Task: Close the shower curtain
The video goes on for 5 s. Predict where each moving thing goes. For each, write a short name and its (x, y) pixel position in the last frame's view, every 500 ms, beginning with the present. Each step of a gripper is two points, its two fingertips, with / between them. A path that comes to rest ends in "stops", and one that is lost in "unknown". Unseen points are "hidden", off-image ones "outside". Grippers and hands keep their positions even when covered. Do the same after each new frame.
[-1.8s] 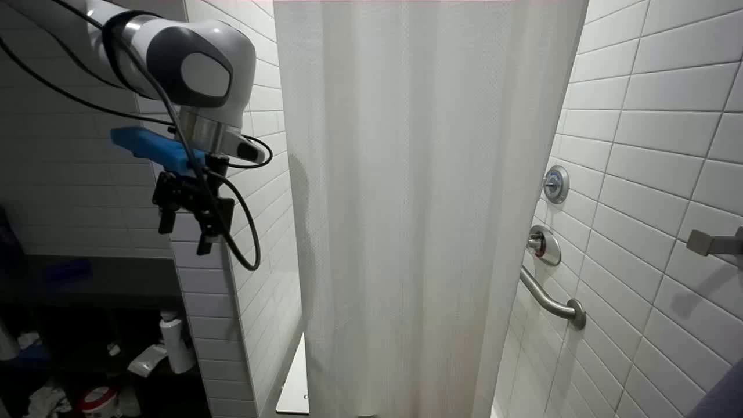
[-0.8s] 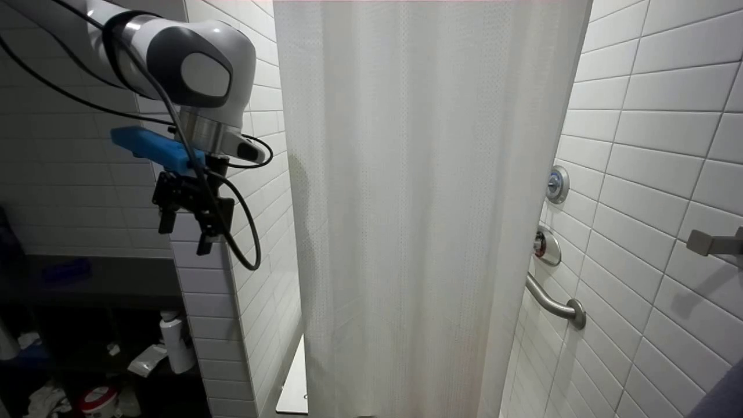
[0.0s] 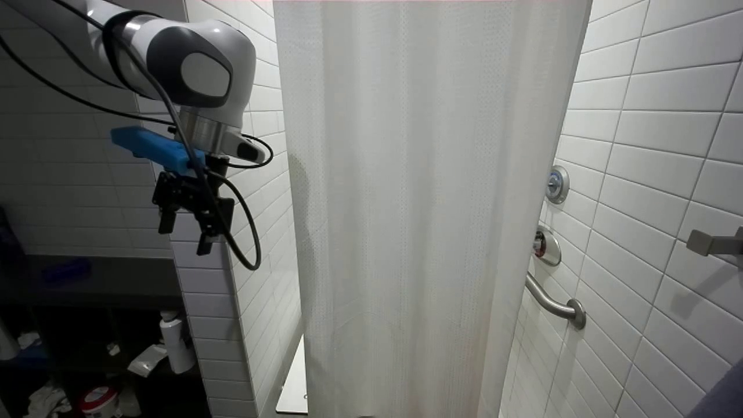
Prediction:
gripper: (201, 256)/(166, 236) (201, 256)/(166, 236) (201, 256)/(166, 236) (201, 256)/(166, 236) (218, 264)/(182, 247) (255, 272)/(214, 262) (283, 272)/(236, 277) (301, 269)/(252, 289) (315, 274)/(266, 309) (319, 268)/(280, 309) (302, 279)/(273, 317)

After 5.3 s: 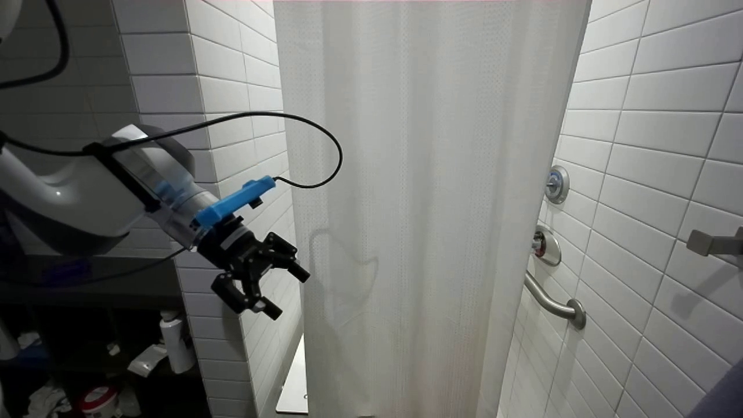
gripper: (307, 281)/(281, 315) (325, 255)/(306, 277) (325, 254)/(306, 275) (337, 235)/(325, 256) (330, 180)/(336, 187) (295, 152)/(311, 151) (260, 136)/(285, 133) (263, 126)/(291, 131) (281, 128)/(306, 141) (288, 127)/(313, 141) (264, 125)/(294, 133)

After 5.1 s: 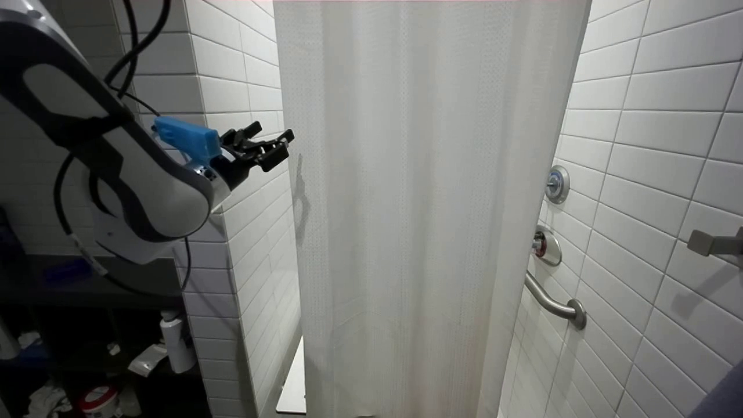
gripper: (260, 125)/(290, 133) (266, 125)/(296, 134) (279, 124)/(309, 135) (278, 122)/(308, 133) (289, 123)/(319, 135) (271, 123)/(301, 133) (279, 125)/(309, 135) (299, 121)/(314, 126) (310, 121)/(310, 121) (312, 121)/(313, 121) (279, 119)/(280, 120)

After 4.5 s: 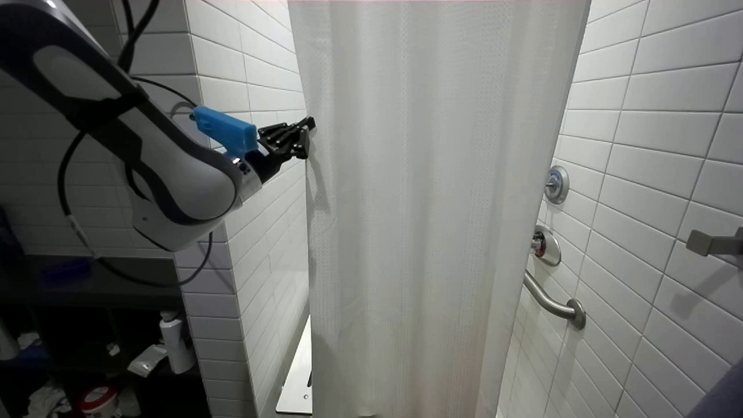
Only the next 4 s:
white shower curtain: (425, 196) (408, 196) (396, 195) (397, 195) (401, 195) stops
gripper: (311, 121)/(312, 121) (276, 119)/(277, 119) (245, 119)/(246, 119) (244, 121)/(247, 122) (250, 123)/(270, 124) (246, 122)/(276, 124) stops

